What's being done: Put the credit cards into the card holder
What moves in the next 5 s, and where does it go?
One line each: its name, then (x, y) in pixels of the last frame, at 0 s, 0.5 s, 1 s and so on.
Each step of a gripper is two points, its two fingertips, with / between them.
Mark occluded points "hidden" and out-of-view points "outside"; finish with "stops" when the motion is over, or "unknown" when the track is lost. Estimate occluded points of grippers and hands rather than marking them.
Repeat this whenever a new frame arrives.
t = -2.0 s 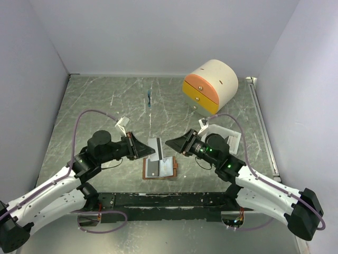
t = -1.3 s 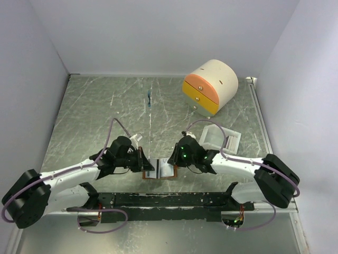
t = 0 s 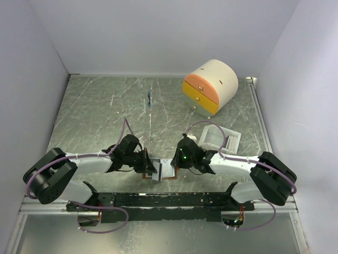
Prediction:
grey credit card with black stripe: (157, 171) (158, 170) (158, 168) (159, 167) (159, 167) (158, 167) (156, 166) (154, 165) (152, 164) stops
brown card holder: (160, 168) (160, 168) (160, 168) (160, 168) (160, 168) (159, 168) (158, 168) (155, 167) (153, 166) stops
robot's left gripper: (156, 171)/(156, 171) (157, 169)/(157, 169) (157, 168)/(157, 168) (157, 167)/(157, 167) (158, 166)/(158, 166) (157, 167)/(158, 166) (154, 166)/(158, 165) (152, 164)/(159, 163) (150, 163)/(157, 162) (149, 163)/(157, 162) (146, 161)/(155, 161)

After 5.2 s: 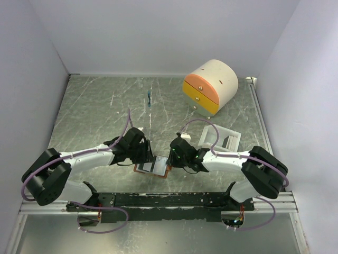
grey credit card with black stripe: (150, 164) (149, 164) (149, 164) (149, 164) (150, 164) (154, 166) (157, 167) (160, 167) (162, 167) stops
robot's left gripper: (146, 161)/(154, 160) (146, 160)/(154, 160) (147, 160)/(153, 160) (142, 160)/(151, 159) (145, 160)/(153, 160) (148, 162)/(156, 162) (152, 163)/(160, 163) (155, 164)/(162, 164) (159, 161)/(166, 160) (144, 152)/(150, 150) (135, 162)/(141, 158)
robot's right gripper: (167, 163)/(170, 163) (167, 163)/(170, 163) (167, 163)/(170, 164) (167, 164)/(170, 164) (167, 164)/(169, 164) (166, 164)/(169, 164) (166, 164)/(168, 164) (166, 164)/(168, 164) (172, 160)/(176, 160) (159, 158)/(166, 158) (147, 162)/(156, 161)

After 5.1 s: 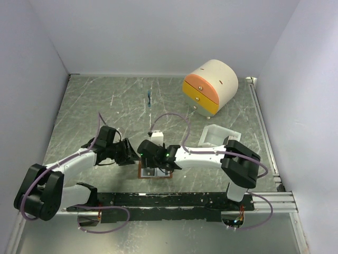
robot's left gripper: (134, 162)/(140, 158) (130, 157)/(136, 153) (131, 158)/(136, 154) (133, 159)/(137, 156) (137, 159)/(138, 158) (131, 149)/(134, 147) (123, 145)/(128, 143) (123, 146)/(128, 143) (124, 151)/(129, 148) stops

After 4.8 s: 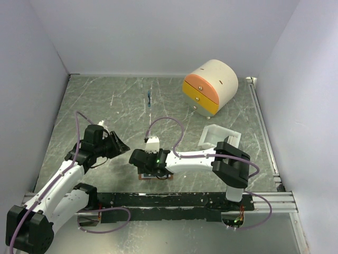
robot's left gripper: (125, 151)/(129, 148) (125, 151)/(129, 148) (130, 155)/(131, 154) (138, 160)/(138, 160) (142, 163)/(142, 163) (148, 164)/(148, 164) (157, 164)/(157, 164) (154, 156)/(156, 156) (140, 146)/(153, 146) (132, 143)/(147, 146) (130, 142)/(144, 146)
robot's right gripper: (142, 168)/(154, 166) (142, 168)/(155, 167) (142, 168)/(153, 167) (143, 168)/(153, 167) (143, 168)/(153, 167) (143, 168)/(156, 167) (151, 164)/(165, 162) (163, 154)/(177, 153) (190, 138)/(201, 139) (216, 135)/(226, 138) (224, 136)/(233, 139)

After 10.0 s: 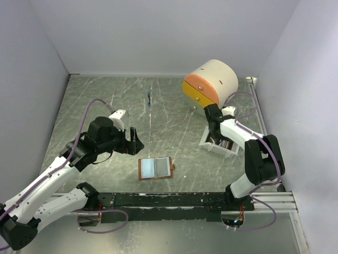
white card tray: (220, 141) (220, 141) (218, 141) (217, 139) (212, 138) (206, 136) (201, 135) stops
robot's right gripper: (224, 137)/(232, 139) (225, 134)/(234, 137) (230, 134)/(244, 139) (229, 136)/(239, 140) (224, 134)/(231, 136) (213, 132)/(220, 133) (212, 130)/(218, 130) (210, 123)/(219, 123) (208, 128)/(215, 127) (210, 132)/(215, 131) (214, 132)/(217, 131)

